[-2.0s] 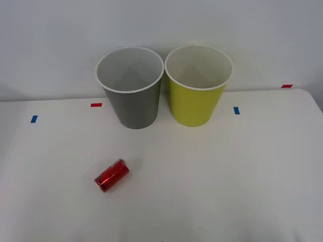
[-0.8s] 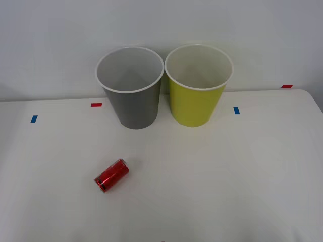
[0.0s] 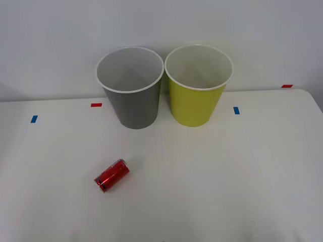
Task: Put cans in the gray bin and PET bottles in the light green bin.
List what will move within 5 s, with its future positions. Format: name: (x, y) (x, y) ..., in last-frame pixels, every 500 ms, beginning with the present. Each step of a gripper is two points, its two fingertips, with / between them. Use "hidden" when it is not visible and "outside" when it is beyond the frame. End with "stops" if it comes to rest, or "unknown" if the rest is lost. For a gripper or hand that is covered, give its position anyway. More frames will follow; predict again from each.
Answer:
robot's left gripper: outside outside (70, 237)/(36, 219) (85, 213)/(55, 194) (95, 203)/(65, 184) (97, 199)/(68, 178) (99, 201)/(74, 177) (98, 202)/(74, 177) (114, 197)/(91, 174) (121, 188)/(99, 165) (125, 183)/(104, 160)

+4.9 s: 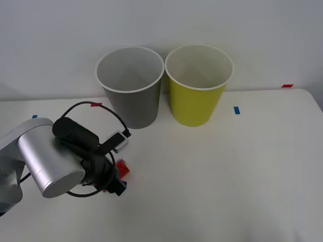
red soda can: (112, 175) (112, 175) (112, 175) (112, 175) (112, 175) (113, 174) (113, 159) (112, 128) (110, 98) (98, 61) (81, 22)
robot's left gripper: (124, 183)/(103, 161) (129, 182)/(107, 161) (127, 187)/(106, 166) (128, 186)/(107, 166) (122, 181)/(106, 167) (117, 175)/(116, 175) (120, 162)/(120, 162) (125, 139)/(125, 138) (125, 99)/(125, 98) (110, 54)/(109, 53) (89, 12)/(89, 12)

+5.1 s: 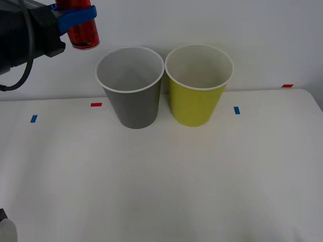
red soda can: (79, 17) (103, 14) (123, 24) (132, 32) (137, 59) hidden hidden hidden hidden hidden hidden
robot's left gripper: (89, 8)/(88, 8) (109, 1)/(109, 1) (136, 21)/(135, 21) (139, 29)/(138, 29) (146, 32)/(135, 28) (151, 36)/(120, 24) (125, 42)/(92, 30) (86, 78)/(49, 67) (77, 104)/(40, 98) (67, 150)/(28, 145) (59, 191)/(19, 192)

